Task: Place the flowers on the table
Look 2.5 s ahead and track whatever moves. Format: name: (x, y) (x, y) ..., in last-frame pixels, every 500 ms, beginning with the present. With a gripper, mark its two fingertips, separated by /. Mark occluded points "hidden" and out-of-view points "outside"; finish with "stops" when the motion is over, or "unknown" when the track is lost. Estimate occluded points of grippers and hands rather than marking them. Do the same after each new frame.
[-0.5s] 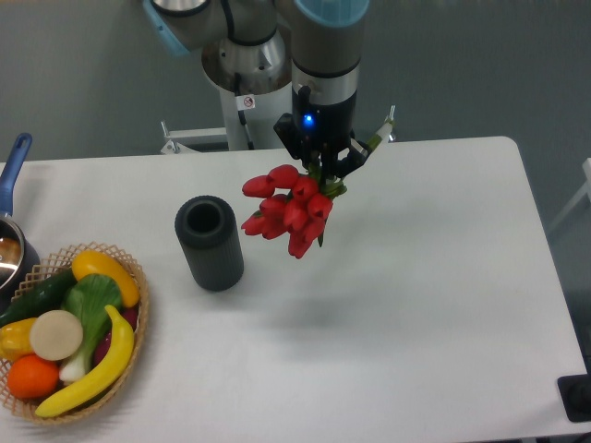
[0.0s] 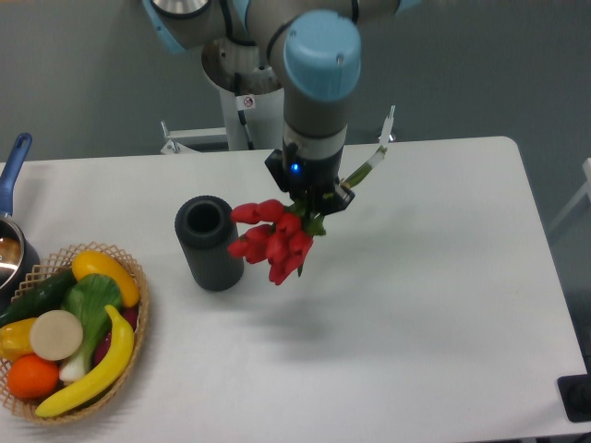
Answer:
red tulip bouquet: (286, 226) (283, 245) (292, 270) (297, 287) stops
gripper: (306, 217)/(303, 215) (293, 234)/(292, 233) (305, 269)/(295, 262) (328, 283)/(287, 255) (339, 274)/(296, 247) (352, 261)/(310, 231)

